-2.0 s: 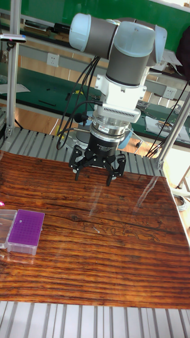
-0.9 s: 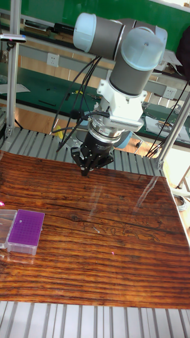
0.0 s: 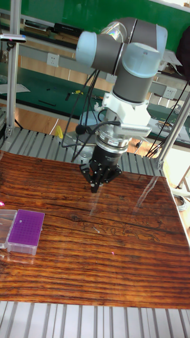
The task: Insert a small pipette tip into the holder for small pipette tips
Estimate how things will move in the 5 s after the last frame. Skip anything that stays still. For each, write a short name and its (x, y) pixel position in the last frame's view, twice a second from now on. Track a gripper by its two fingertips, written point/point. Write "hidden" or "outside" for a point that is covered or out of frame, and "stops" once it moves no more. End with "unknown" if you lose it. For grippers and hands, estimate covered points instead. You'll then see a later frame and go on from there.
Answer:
black two-finger gripper: (93, 192)/(95, 192) (96, 196)/(98, 196) (99, 200)/(101, 200) (101, 201)/(103, 201) (100, 198)/(102, 198) (100, 194)/(102, 194) (91, 185)/(92, 185) (81, 176)/(83, 176) (77, 174)/(79, 173) (86, 188)/(88, 187) (96, 202)/(96, 200)

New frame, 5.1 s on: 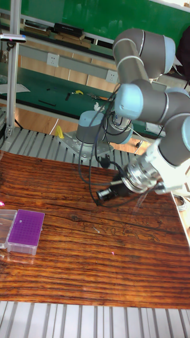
black two-finger gripper: (97, 204)/(98, 203) (96, 210)/(97, 209) (95, 215)/(95, 214) (102, 215)/(102, 214) (101, 219)/(101, 217) (99, 222)/(100, 220) (97, 222)/(98, 220) (96, 220)/(97, 218) (95, 219)/(96, 216) (95, 223)/(96, 221) (96, 227)/(96, 225)

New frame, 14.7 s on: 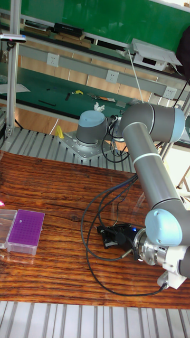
small clear pipette tip: (98, 229) (99, 226) (101, 223) (101, 220) (97, 220) (96, 220) (96, 222) (98, 227) (99, 233) (95, 235) (88, 236)
black two-finger gripper: (97, 230)/(98, 228) (99, 227)/(100, 225) (100, 224)/(101, 223) (101, 222)/(101, 220) (97, 220)/(97, 219) (96, 221)/(96, 220) (96, 223)/(96, 222) (97, 228)/(98, 227) (99, 233)/(100, 232) (94, 236)/(96, 235) (87, 236)/(89, 236)

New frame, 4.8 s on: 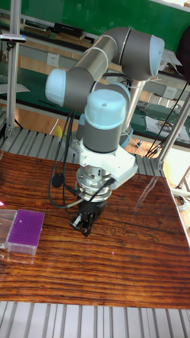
small clear pipette tip: (87, 235) (90, 236) (93, 237) (93, 237) (83, 232) (81, 230) (82, 229) (82, 227) (70, 227) (55, 228) (36, 222)
black two-finger gripper: (86, 236)/(88, 235) (89, 237)/(91, 236) (92, 238)/(94, 237) (93, 237)/(94, 237) (82, 232)/(84, 231) (80, 230)/(82, 229) (81, 229)/(83, 228) (81, 228)/(83, 227) (69, 228)/(71, 227) (54, 228)/(56, 227) (35, 222)/(37, 221)

